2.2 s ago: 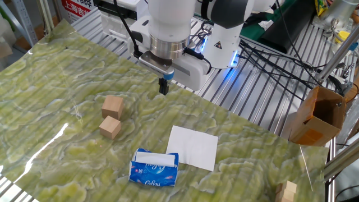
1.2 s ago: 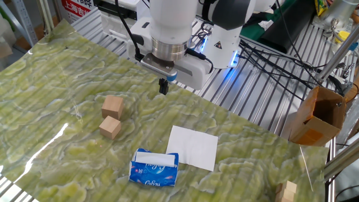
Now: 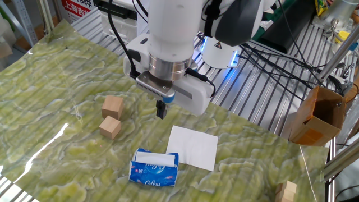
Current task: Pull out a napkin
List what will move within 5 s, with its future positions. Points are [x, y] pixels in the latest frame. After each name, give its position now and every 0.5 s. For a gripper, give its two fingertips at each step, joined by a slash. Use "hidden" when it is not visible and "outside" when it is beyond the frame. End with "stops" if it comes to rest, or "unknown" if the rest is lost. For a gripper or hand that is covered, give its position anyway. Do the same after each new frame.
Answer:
gripper: [160, 116]/[160, 116] [158, 115]/[158, 115] [158, 115]/[158, 115] [159, 114]/[159, 114] [159, 114]/[159, 114] [159, 113]/[159, 113] [160, 122]/[160, 122] [160, 122]/[160, 122] [160, 122]/[160, 122] [148, 117]/[174, 135] [147, 126]/[172, 143]

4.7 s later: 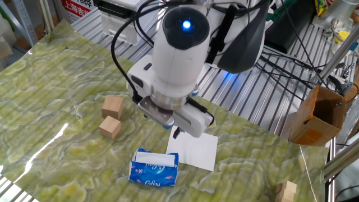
gripper: [148, 117]/[174, 135] [147, 129]/[171, 146] [146, 142]/[169, 158] [146, 145]/[169, 161] [144, 147]/[167, 161] [146, 148]/[168, 163] [146, 149]/[169, 163] [146, 149]/[169, 163] [146, 149]/[169, 163] [146, 149]/[169, 163] [158, 156]/[158, 156]

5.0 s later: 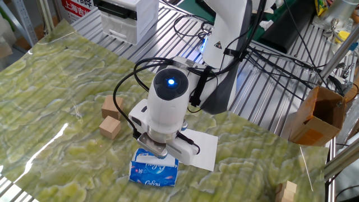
gripper: [158, 156]/[158, 156] [158, 156]/[158, 156] [157, 156]/[157, 156] [157, 156]/[157, 156] [157, 156]/[157, 156] [157, 156]/[157, 156] [146, 150]/[167, 166] stops

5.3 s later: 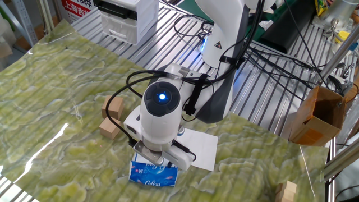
gripper: [146, 151]/[168, 165] [146, 151]/[168, 165] [146, 151]/[168, 165] [146, 151]/[168, 165] [157, 157]/[157, 157] [156, 156]/[156, 156] [156, 156]/[156, 156] [154, 154]/[158, 158] [142, 145]/[159, 164] [133, 143]/[146, 162] [135, 144]/[148, 163]

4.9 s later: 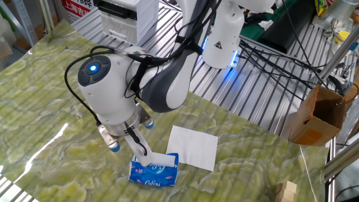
white paper napkin: [155, 159] [155, 159] [155, 159] [155, 159] [155, 159] [155, 160] [155, 160] [155, 160] [156, 159] [157, 155] [159, 152]
gripper: [134, 143]/[147, 163] [147, 149]/[159, 169] [149, 151]/[161, 171] [149, 152]/[161, 172] [149, 153]/[162, 173] [149, 153]/[162, 172] [149, 153]/[162, 172] [149, 153]/[162, 172] [155, 162]/[155, 162] [157, 152]/[157, 152] [159, 147]/[159, 147]

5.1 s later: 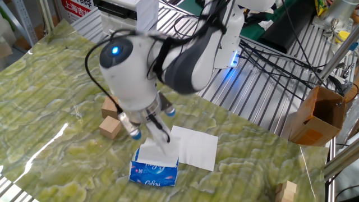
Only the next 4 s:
white paper napkin: [159, 151] [168, 140] [177, 131] [188, 133] [195, 138] [197, 145] [200, 153] [201, 163] [201, 163]
gripper: [161, 144]/[161, 144] [168, 128]/[168, 128] [187, 117]/[187, 117] [196, 118]/[196, 118] [205, 127]/[205, 127] [210, 131]/[210, 131] [210, 131]/[210, 131] [210, 131]/[210, 131] [204, 124]/[216, 138]

